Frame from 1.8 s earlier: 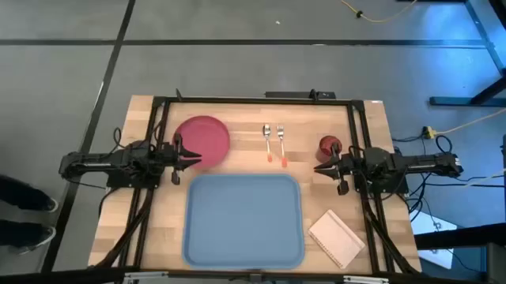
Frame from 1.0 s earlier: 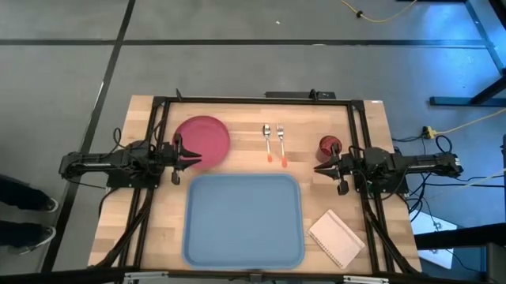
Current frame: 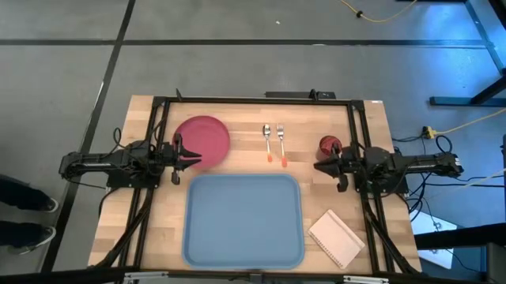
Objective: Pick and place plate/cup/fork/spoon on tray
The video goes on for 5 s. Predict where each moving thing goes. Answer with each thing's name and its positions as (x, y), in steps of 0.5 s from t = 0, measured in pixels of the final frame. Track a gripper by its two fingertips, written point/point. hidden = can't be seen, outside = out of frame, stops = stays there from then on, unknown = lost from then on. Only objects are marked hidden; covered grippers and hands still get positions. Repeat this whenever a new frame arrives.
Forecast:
robot's left gripper: (202, 157)/(202, 160) (202, 157)/(202, 160) (197, 150)/(197, 153) (177, 115)/(179, 117) (183, 130)/(183, 133) (192, 131)/(192, 135) (215, 140)/(215, 143) stops
robot's right gripper: (314, 167)/(313, 165) (344, 164)/(342, 161) (323, 143)/(323, 141) (341, 119)/(343, 118) (366, 124)/(366, 122) (343, 123)/(344, 120) (327, 142)/(327, 140) (322, 147)/(323, 145) (321, 145)/(323, 143) (321, 144)/(323, 143) (323, 148)/(325, 147)

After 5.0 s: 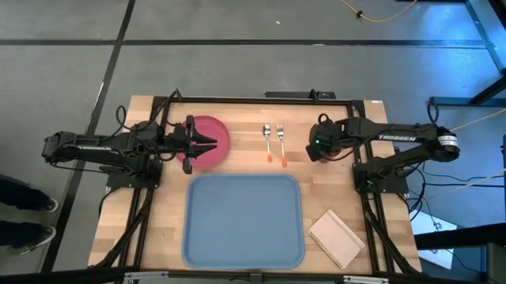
translucent red cup: (329, 149) (329, 149) (329, 149) (329, 149) (328, 149) (321, 147) (307, 149) (283, 173) (282, 190) (285, 193) (286, 192)
robot's right gripper: (323, 148)/(325, 147) (322, 148)/(324, 147) (318, 149)/(324, 147) (316, 152)/(322, 149) (316, 152)/(321, 150) (318, 151)/(318, 150) (298, 149)/(299, 149) (281, 183)/(282, 183) (283, 196)/(283, 196) (284, 200)/(284, 199) (286, 196)/(287, 195)

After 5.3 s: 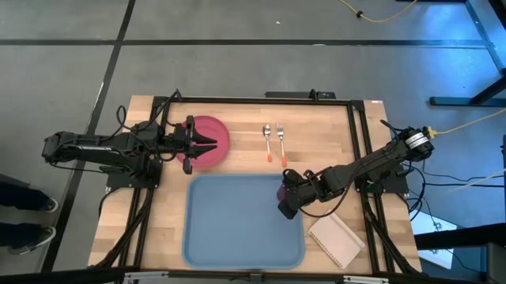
robot's right gripper: (285, 197)/(286, 195) (284, 196)/(285, 195) (282, 197)/(284, 194) (281, 197)/(284, 194) (280, 196)/(282, 193) (277, 193)/(280, 189) (273, 169)/(276, 165) (286, 149)/(290, 145) (290, 175)/(291, 170) (307, 169)/(309, 165) (308, 190)/(307, 186)

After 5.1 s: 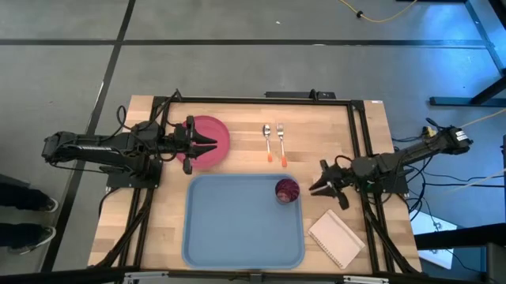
robot's right gripper: (311, 195)/(309, 191) (319, 202)/(316, 198) (320, 194)/(318, 189) (319, 191)/(317, 187) (318, 188)/(316, 183) (316, 183)/(314, 179) stops

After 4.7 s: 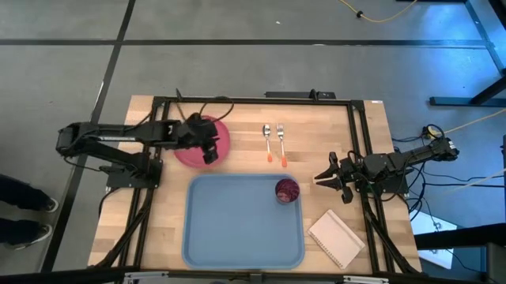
pink plate: (202, 142) (201, 142) (201, 142) (201, 142) (201, 141) (203, 140) (210, 135) (220, 135) (224, 162) (235, 198) (232, 208)
robot's left gripper: (218, 135)/(219, 138) (219, 141)/(220, 143) (227, 152)/(229, 154) (226, 149)/(228, 152) (225, 153)/(227, 155) (225, 156)/(227, 158) (227, 156)/(227, 156) (229, 153)/(229, 153) (227, 185)/(227, 185) (231, 228)/(231, 228) (230, 237)/(230, 237)

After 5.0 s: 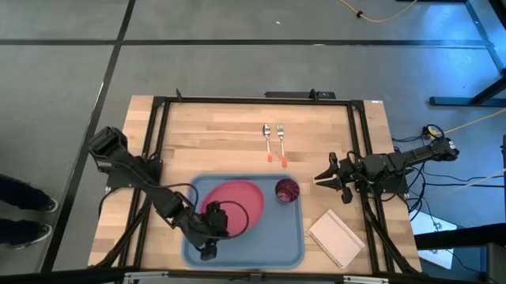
pink plate: (232, 208) (232, 207) (232, 206) (232, 206) (232, 207) (232, 207) (232, 207) (232, 207) (232, 209) (231, 214) (230, 219)
robot's left gripper: (230, 237)/(230, 237) (231, 236)/(231, 237) (234, 233)/(234, 234) (234, 232)/(234, 234) (234, 229)/(235, 235) (236, 228)/(237, 235) (237, 224)/(238, 230) (238, 223)/(239, 227) (237, 228)/(238, 232) (235, 236)/(235, 240) (235, 250)/(235, 254)

